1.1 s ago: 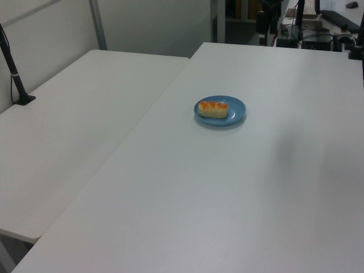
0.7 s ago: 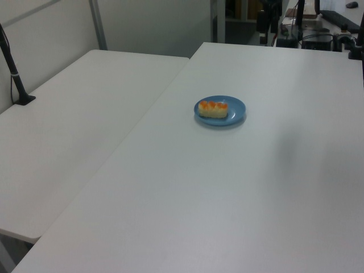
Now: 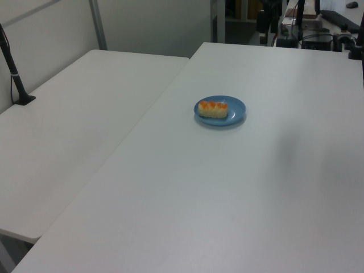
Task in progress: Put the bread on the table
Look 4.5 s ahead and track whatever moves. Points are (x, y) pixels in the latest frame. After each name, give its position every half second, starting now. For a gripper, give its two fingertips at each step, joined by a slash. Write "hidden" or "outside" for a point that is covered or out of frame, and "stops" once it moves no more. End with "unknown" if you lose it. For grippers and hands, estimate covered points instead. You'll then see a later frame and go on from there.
bread roll with orange top: (213, 110) (213, 110) (213, 110) (213, 110) (213, 110) (212, 109) (204, 114) (198, 132) (199, 150) (200, 152)
black robot gripper: (263, 44)/(274, 33) (257, 48)/(268, 37) (233, 70)/(243, 58) (214, 106)/(224, 93) (209, 117)/(220, 104) (211, 116)/(216, 109) (203, 122)/(208, 115) (197, 141)/(202, 133) (199, 154)/(206, 143) (204, 146)/(214, 127)

